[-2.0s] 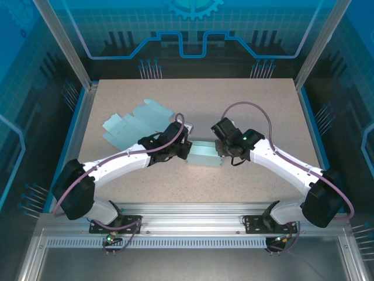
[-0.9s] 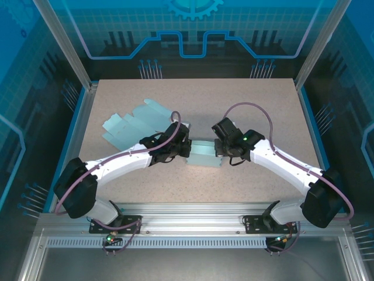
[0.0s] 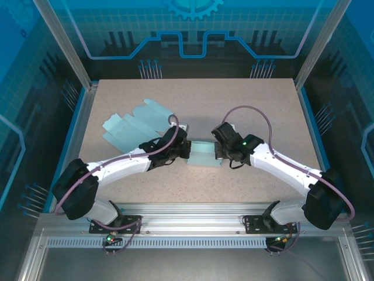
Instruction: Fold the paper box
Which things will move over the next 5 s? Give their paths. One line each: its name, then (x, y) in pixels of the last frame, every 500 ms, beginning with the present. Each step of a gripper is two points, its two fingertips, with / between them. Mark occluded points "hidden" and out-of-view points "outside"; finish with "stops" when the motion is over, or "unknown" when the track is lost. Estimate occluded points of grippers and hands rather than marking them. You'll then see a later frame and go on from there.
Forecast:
robot's left gripper: (187, 146)/(188, 146) (186, 149)/(190, 150) (179, 151)/(192, 153) (176, 141)/(190, 139) (182, 148)/(192, 146) (186, 148)/(192, 146) (186, 147)/(192, 145) stops
robot's right gripper: (223, 149)/(223, 149) (223, 153)/(223, 153) (223, 153)/(223, 153) (223, 153)/(223, 153) (223, 153)/(223, 153) (219, 157)/(231, 156) (219, 149)/(232, 150) (219, 152)/(228, 154) (220, 152)/(225, 154) (222, 153)/(225, 154) (223, 152)/(225, 153)

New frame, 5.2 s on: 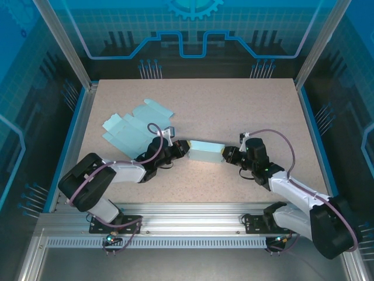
light blue folded paper box: (206, 152) (207, 152) (206, 153) (206, 152) (207, 152) (218, 135) (229, 119) stops
robot's left gripper: (188, 145)/(189, 145) (180, 142)/(188, 144) (195, 139)/(201, 154) (200, 142)/(202, 158) (201, 145)/(202, 155) (205, 138)/(206, 146) (222, 113)/(223, 121) (226, 112)/(226, 122) (220, 116)/(222, 134) (182, 96)/(203, 108) (113, 134)/(131, 124)
robot's right gripper: (224, 151)/(225, 151) (224, 151)/(226, 151) (222, 151)/(227, 153) (220, 148)/(235, 152) (229, 151)/(248, 157) (240, 155)/(260, 162) (250, 154)/(269, 162) (251, 157)/(269, 166) (249, 159)/(268, 168) stops

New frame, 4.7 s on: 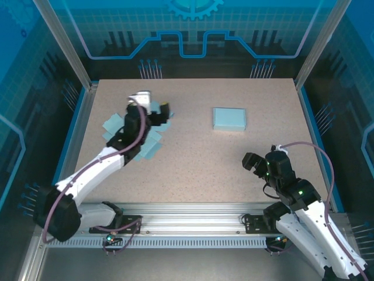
light blue die-cut box blank: (139, 129) (139, 129) (139, 129) (139, 129) (144, 129) (150, 130) (154, 130) (161, 130) (170, 126) (177, 117) (189, 111)
robot's left gripper: (142, 104)/(165, 104) (101, 139)/(117, 127) (96, 131)/(111, 119) (102, 127)/(115, 118) (111, 127)/(120, 121) (119, 130)/(126, 124) (117, 123)/(126, 116) (126, 130)/(132, 125) (138, 129)/(138, 129) (145, 117)/(145, 117) (161, 107)/(161, 108)
robot's right gripper: (248, 157)/(267, 166) (246, 157)/(266, 166) (248, 158)/(266, 167) (247, 158)/(266, 168) (247, 158)/(266, 168) (247, 159)/(265, 168) (247, 158)/(266, 168) (248, 158)/(266, 168) (247, 158)/(266, 168) (235, 155)/(254, 161) (214, 120)/(229, 112)

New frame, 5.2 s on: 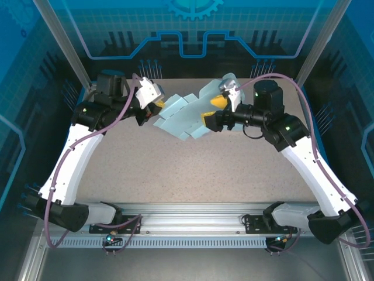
light blue die-cut box blank: (196, 109) (203, 125) (206, 136) (207, 140) (213, 142) (210, 142) (206, 145) (201, 147) (195, 147) (194, 147) (197, 146)
robot's left gripper: (164, 105)/(164, 105) (174, 117)/(174, 117) (177, 121)/(177, 121) (176, 113)/(178, 125) (161, 116)/(168, 131) (169, 122)/(172, 134) (172, 128)/(172, 129) (172, 122)/(173, 122) (189, 128)/(189, 128) (198, 123)/(198, 123) (201, 123)/(201, 123)
robot's right gripper: (202, 116)/(211, 103) (185, 117)/(188, 104) (183, 123)/(184, 115) (186, 123)/(186, 123) (201, 118)/(201, 118) (203, 116)/(203, 116) (206, 115)/(206, 114) (215, 132)/(224, 126) (227, 131)/(241, 129) (235, 130)/(243, 132) (220, 125)/(226, 129)

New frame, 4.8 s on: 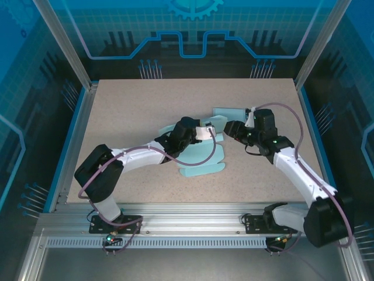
light blue die-cut box blank: (196, 146) (198, 146) (199, 146) (199, 148) (199, 148) (202, 149) (205, 150) (206, 150) stops
robot's left gripper: (199, 123)/(200, 123) (202, 123)/(202, 123) (202, 124)/(203, 126) (179, 124)/(183, 131) (177, 122)/(180, 127) (182, 128)/(182, 128) (185, 134)/(185, 135) (186, 132)/(186, 132) (186, 130)/(186, 130) (185, 128)/(186, 130) (188, 129)/(189, 135)
robot's right gripper: (225, 127)/(232, 131) (215, 119)/(221, 124) (216, 120)/(217, 120) (218, 127)/(219, 127) (219, 126)/(220, 126) (221, 128)/(224, 131) (235, 129)/(245, 135) (224, 118)/(235, 122) (217, 123)/(227, 126) (214, 126)/(220, 128) (214, 126)/(219, 128)

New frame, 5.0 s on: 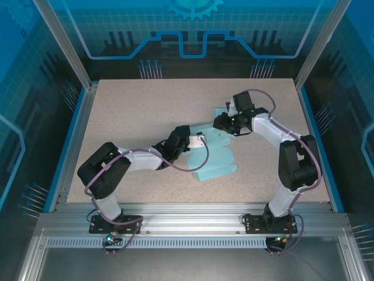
robot's left gripper: (188, 129)/(189, 135) (193, 129)/(193, 129) (198, 123)/(198, 123) (195, 125)/(195, 125) (192, 126)/(192, 126) (193, 126)/(193, 127) (192, 127)/(193, 127) (192, 127)/(193, 127) (193, 128)/(193, 128) stops
robot's right gripper: (214, 126)/(219, 128) (214, 128)/(219, 130) (218, 134)/(224, 137) (234, 147)/(240, 150) (233, 141)/(240, 144) (229, 137)/(238, 141) (226, 133)/(233, 136) (225, 131)/(230, 132) (220, 136)/(224, 138) (234, 132)/(241, 134) (252, 125)/(256, 127)

